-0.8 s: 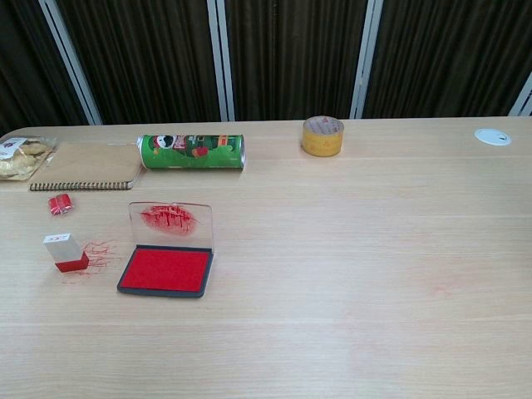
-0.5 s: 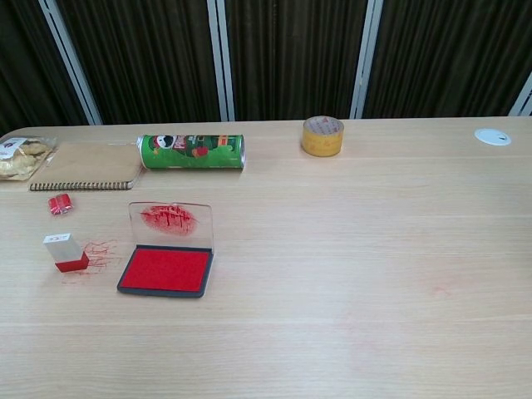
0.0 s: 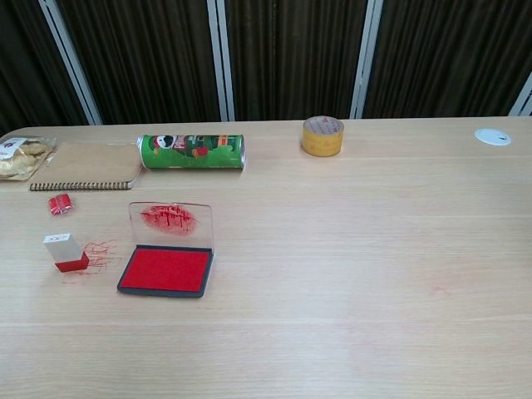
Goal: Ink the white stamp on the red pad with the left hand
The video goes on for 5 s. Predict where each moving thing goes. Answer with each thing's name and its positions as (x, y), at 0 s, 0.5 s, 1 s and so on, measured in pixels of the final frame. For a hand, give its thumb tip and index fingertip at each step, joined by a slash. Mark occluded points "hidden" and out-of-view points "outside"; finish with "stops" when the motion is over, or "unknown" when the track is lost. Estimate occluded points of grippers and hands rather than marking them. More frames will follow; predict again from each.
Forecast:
white stamp with red base: (66, 253) (66, 253) (66, 253) (66, 253) (66, 253) (66, 254) (72, 251) (106, 246) (137, 251) (149, 257) (153, 261)
left robot hand: outside (37, 234)/(51, 200) (58, 234)/(64, 221) (63, 241)/(67, 226) (67, 244)/(68, 232) (70, 245)/(68, 236) (77, 240)/(75, 231) (111, 236)/(111, 226) (144, 242)/(144, 231) (158, 250)/(157, 238) (164, 256)/(163, 244)

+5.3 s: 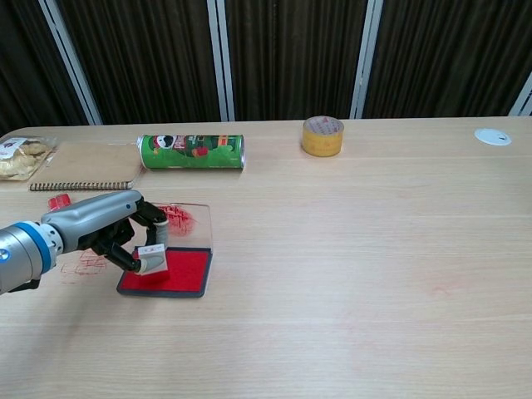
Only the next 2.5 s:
white stamp with red base: (153, 263) (127, 233) (76, 247) (80, 252) stops
left robot hand: (164, 259)/(162, 246) (135, 224)/(133, 213) (83, 237)/(81, 228) (83, 247)/(94, 234) (72, 230)/(91, 186) outside

